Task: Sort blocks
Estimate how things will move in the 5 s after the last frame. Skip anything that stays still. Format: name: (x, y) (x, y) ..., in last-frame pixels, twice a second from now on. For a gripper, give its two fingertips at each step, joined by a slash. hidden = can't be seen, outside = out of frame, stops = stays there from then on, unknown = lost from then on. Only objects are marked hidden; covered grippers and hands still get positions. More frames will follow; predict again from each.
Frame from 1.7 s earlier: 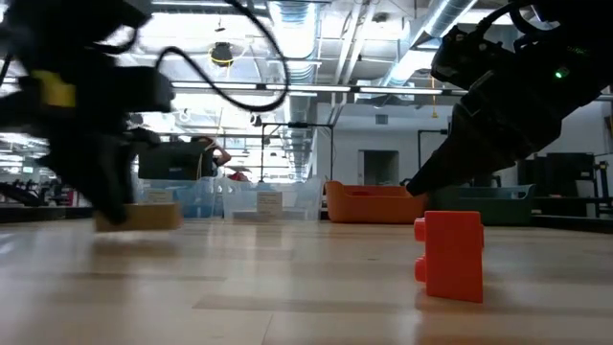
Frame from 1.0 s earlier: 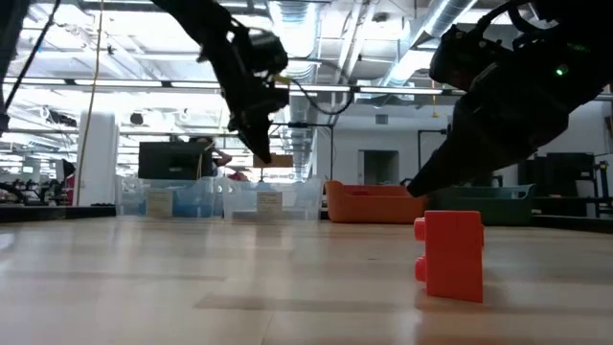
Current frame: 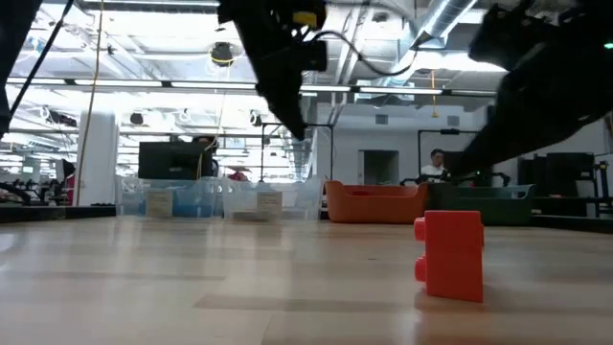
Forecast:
red toy brick: (451, 256) (451, 256) (451, 256) (451, 256) (426, 199) (385, 103) (385, 96) (389, 78) (390, 69) (391, 61) (417, 89)
robot's left gripper: (298, 140)/(297, 137) (353, 112)/(341, 95) (437, 168)/(431, 152) (464, 229)/(446, 258) (470, 261)/(477, 278) (402, 99)/(401, 91) (395, 94)/(395, 76) (399, 76)/(397, 52) (401, 69)/(399, 43) (404, 63)/(402, 36) (360, 105)/(363, 78)
robot's right gripper: (447, 171)/(449, 172) (513, 190)/(512, 184) (513, 194)/(514, 187) (509, 192)/(510, 185) (513, 178)/(516, 172) (496, 53)/(497, 66) (469, 95)/(447, 58) (406, 67)/(393, 27) (397, 90)/(382, 52) (377, 88)/(367, 67) (402, 111)/(394, 92)

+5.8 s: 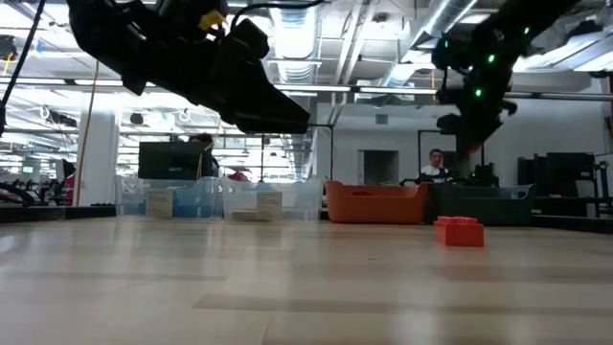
red toy brick: (469, 148) (497, 196) hidden hidden hidden hidden hidden hidden hidden hidden hidden
robot's left gripper: (305, 130)/(307, 120) (302, 132)/(307, 124) (300, 138)/(303, 133) (298, 141)/(302, 137) (290, 152)/(292, 151) (286, 154)/(288, 153) (286, 155)/(288, 153) (285, 147)/(288, 143) (265, 110)/(267, 102) (264, 111)/(261, 104) (234, 123)/(229, 117)
robot's right gripper: (459, 154)/(470, 149) (459, 191)/(472, 185) (443, 155)/(424, 148) (475, 173)/(433, 169) (488, 192)/(433, 188) (487, 205)/(422, 197) (493, 233)/(429, 224) (485, 238)/(450, 233) (460, 165)/(443, 162) (459, 171)/(465, 168) (439, 113)/(451, 120)

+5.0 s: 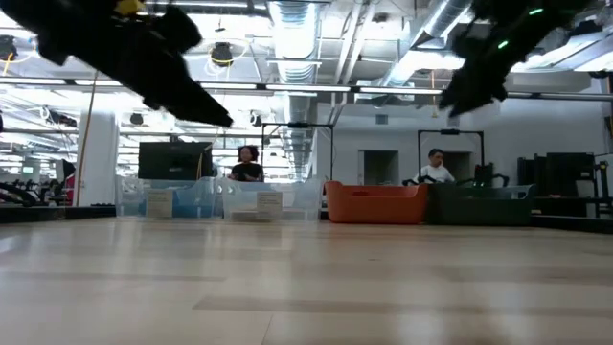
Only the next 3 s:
robot's left gripper: (234, 123)/(229, 117) (186, 81)/(176, 59) (140, 87)/(111, 64) (142, 84)/(117, 58) stops
robot's right gripper: (439, 113)/(451, 120) (463, 55)/(466, 77) (488, 64)/(478, 95) (488, 93)/(479, 121) stops

